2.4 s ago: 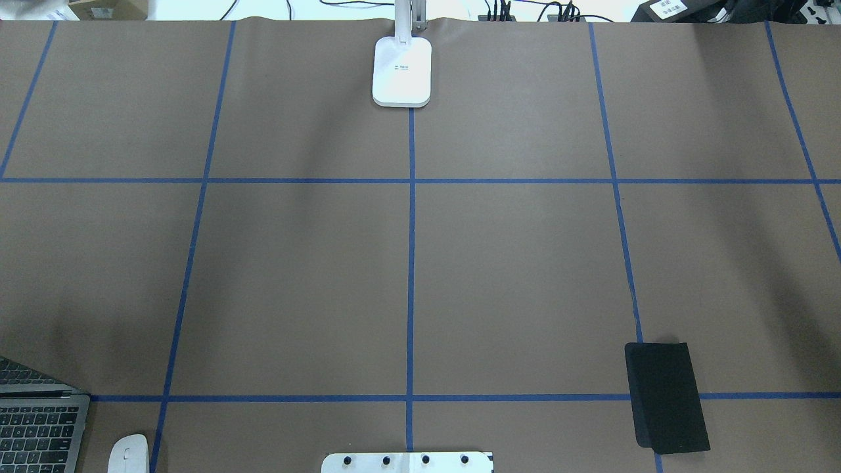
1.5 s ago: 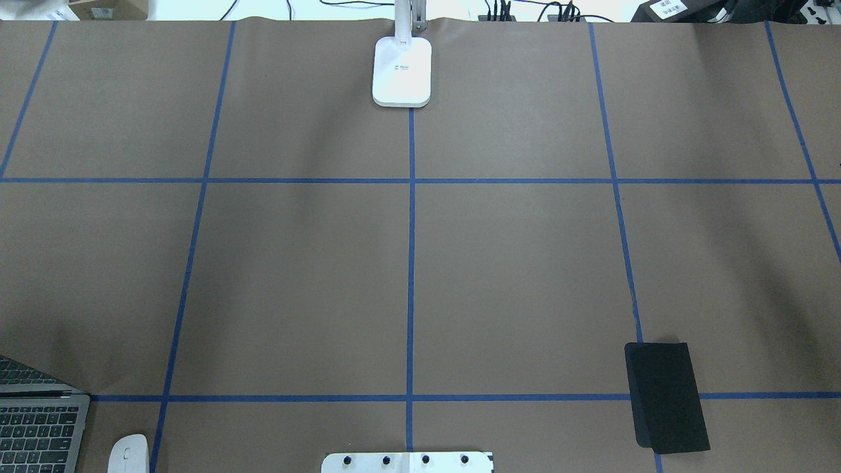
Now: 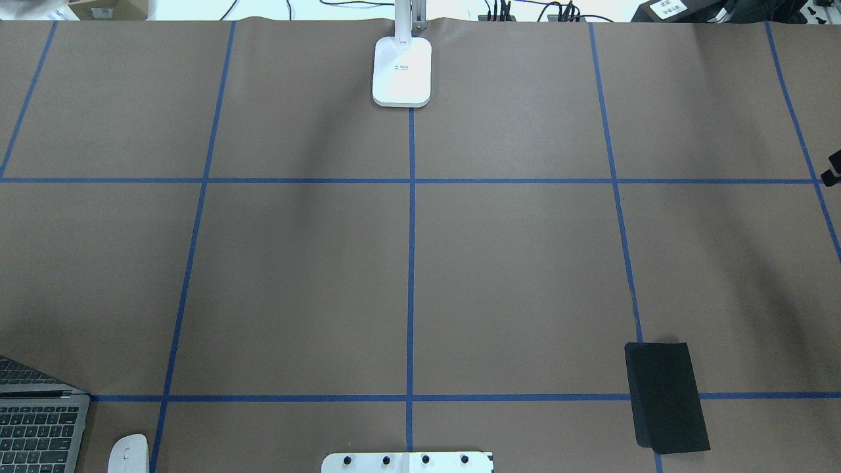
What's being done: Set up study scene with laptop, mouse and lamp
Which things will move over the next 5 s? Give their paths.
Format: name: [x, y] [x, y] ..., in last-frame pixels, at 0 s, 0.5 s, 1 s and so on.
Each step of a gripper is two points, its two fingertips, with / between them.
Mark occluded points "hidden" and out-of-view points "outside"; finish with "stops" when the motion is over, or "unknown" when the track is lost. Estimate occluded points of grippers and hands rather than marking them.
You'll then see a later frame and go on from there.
robot's left gripper: outside [0, 301]/outside outside outside outside outside outside outside outside outside outside

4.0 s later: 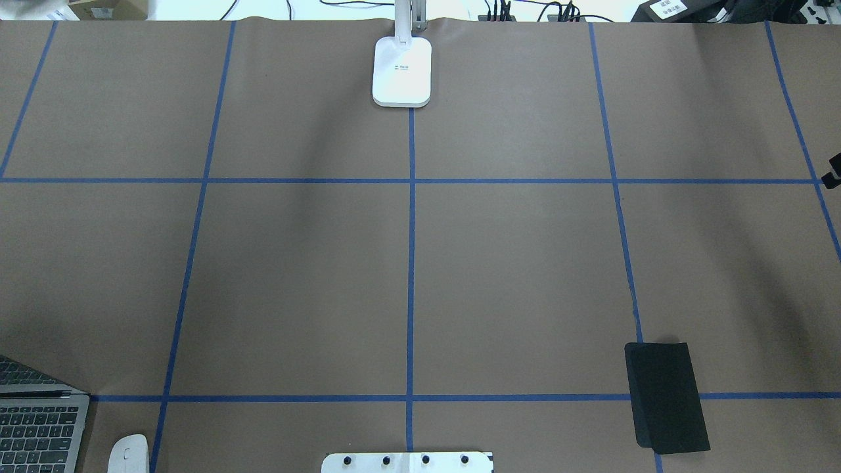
open grey laptop: [13, 426] [15, 418] [17, 409] [24, 396] [44, 363] [63, 315] [88, 264] [122, 217] [182, 202] [239, 208] [261, 203]
white computer mouse: [129, 459] [129, 459] [129, 459] [131, 458] [149, 455] stops
robot's left gripper: outside outside outside [2, 316]/[1, 319] [30, 278]/[29, 281] [49, 228]/[48, 231] [69, 177]/[69, 180] [111, 134]/[111, 137] [183, 114]/[183, 117] [253, 125]/[253, 128] [291, 106]/[291, 109]

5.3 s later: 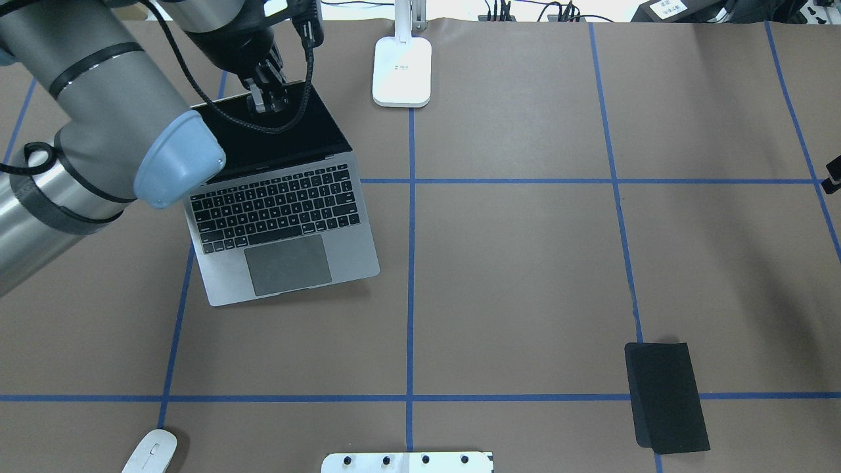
open grey laptop: [277, 193] [297, 194] [316, 195] [308, 191] [283, 177] [288, 185] [296, 195] [297, 195] [296, 200] [297, 205] [300, 208]
robot's left gripper: [306, 94]/[306, 98] [326, 90]/[326, 93] [343, 110]/[344, 113] [338, 109]/[338, 112] [310, 94]/[310, 97] [333, 114]/[333, 118] [342, 120]/[342, 123] [343, 120]/[343, 123] [341, 124]/[341, 127] [343, 132]/[343, 135] [345, 131]/[345, 135]

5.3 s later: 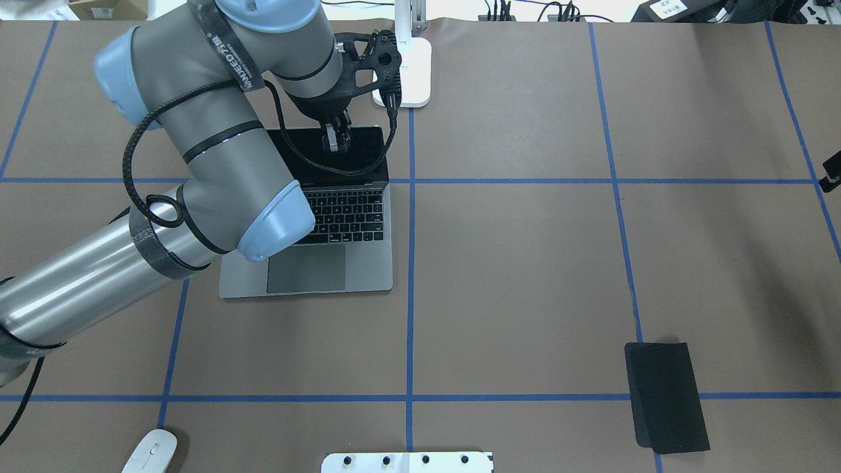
robot's left gripper: [345, 126]/[346, 138] [346, 123]/[347, 138] [343, 115]/[345, 136] [300, 118]/[306, 158] [185, 127]/[213, 178] [45, 128]/[86, 164] outside/[19, 188] outside/[4, 211] outside outside outside
robot's right gripper: [826, 188]/outside [826, 188]/outside [825, 186]/outside [818, 176]/outside [800, 172]/outside [758, 202]/[807, 196] [757, 212]/[801, 203] [768, 243]/[812, 247] [761, 280]/[803, 289] [711, 322]/[753, 325] [686, 352]/[727, 350]

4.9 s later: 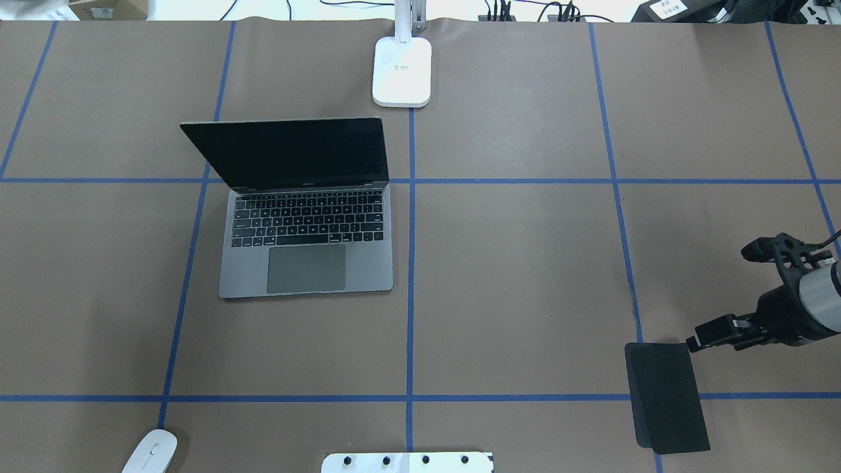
black mouse pad: [666, 398] [666, 398] [666, 398] [666, 398] [666, 398] [666, 398] [666, 398] [666, 397] [664, 392] [658, 366] [635, 298]
robot's right gripper: [689, 345]/[731, 343] [683, 364]/[719, 361] [677, 366]/[712, 363] [673, 373]/[704, 370] [674, 377]/[701, 374] [672, 376]/[698, 373] [672, 376]/[696, 373] [677, 376]/[690, 374] [682, 374]/[685, 373] [678, 354]/[679, 354] [663, 279]/[664, 280]

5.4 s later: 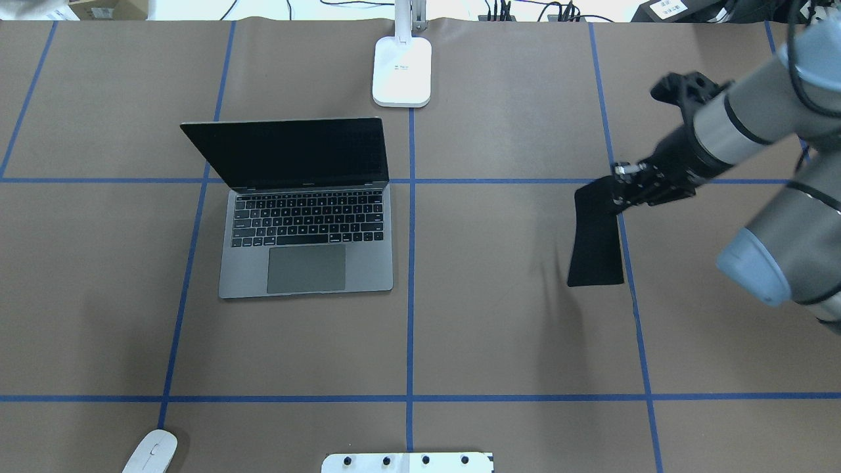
black mouse pad: [597, 234] [558, 220] [520, 224] [517, 223] [504, 223] [496, 230] [490, 235] stops
robot's left gripper: outside outside outside outside outside outside outside outside/[12, 228] [35, 255]/[76, 265] [64, 323]/[104, 334] [98, 365]/[139, 379]
robot's right gripper: [610, 210]/[612, 211] [565, 190]/[567, 190] [522, 190]/[524, 189] [517, 189]/[520, 189] [505, 187]/[508, 187] [502, 188]/[507, 187] [484, 185]/[530, 183] [500, 183]/[557, 179] [516, 173]/[571, 167] [524, 177]/[578, 171] [527, 179]/[581, 173]

